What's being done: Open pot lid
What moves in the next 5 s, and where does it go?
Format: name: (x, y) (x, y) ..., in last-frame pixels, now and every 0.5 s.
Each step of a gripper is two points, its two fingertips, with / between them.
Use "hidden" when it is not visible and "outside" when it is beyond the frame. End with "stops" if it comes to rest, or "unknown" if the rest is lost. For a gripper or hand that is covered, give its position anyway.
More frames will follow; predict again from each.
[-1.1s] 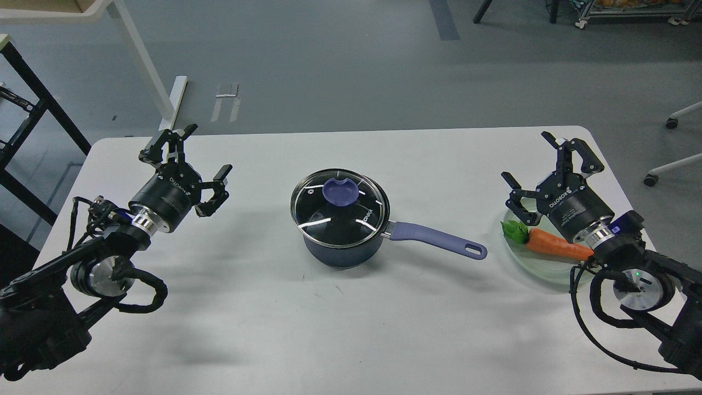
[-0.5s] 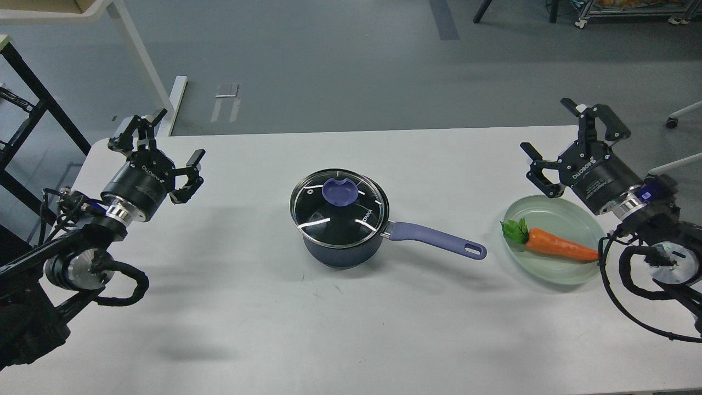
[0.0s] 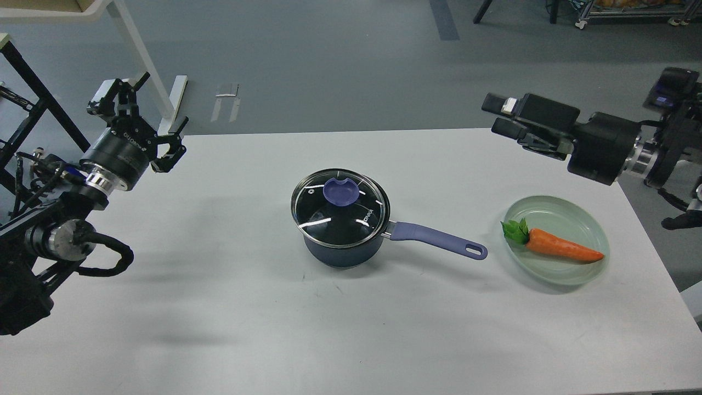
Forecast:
glass lid with blue knob: (340, 207) (340, 207) (340, 207) (340, 207) (340, 207) (340, 207) (340, 207) (340, 207) (340, 207) (298, 194) (238, 175)
robot's left gripper: (142, 75)/(179, 115) (155, 68)/(191, 110) (150, 66)/(187, 108) (151, 66)/(187, 108) (181, 60)/(203, 103) (327, 140)/(299, 120) (352, 195)/(331, 157) (358, 208)/(338, 170) (361, 205)/(348, 180) (364, 192)/(358, 180) (277, 142)/(269, 130)
robot's right gripper: (483, 105)/(491, 126) (442, 234)/(463, 203) (435, 269)/(450, 233) (437, 257)/(443, 242) stops

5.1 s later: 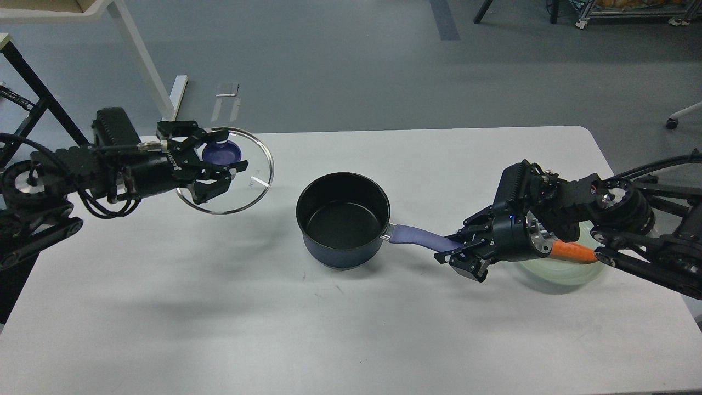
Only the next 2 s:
glass lid with blue knob: (224, 170) (190, 221) (175, 258) stops
robot's left gripper: (243, 156)/(235, 144) (191, 236)/(182, 225) (194, 247)/(171, 225) (195, 244)/(166, 217) (168, 105)/(147, 127)
robot's right gripper: (439, 260)/(444, 246) (438, 261)/(444, 247) (439, 262)/(444, 248) (438, 263)/(444, 247) (441, 269)/(456, 232)

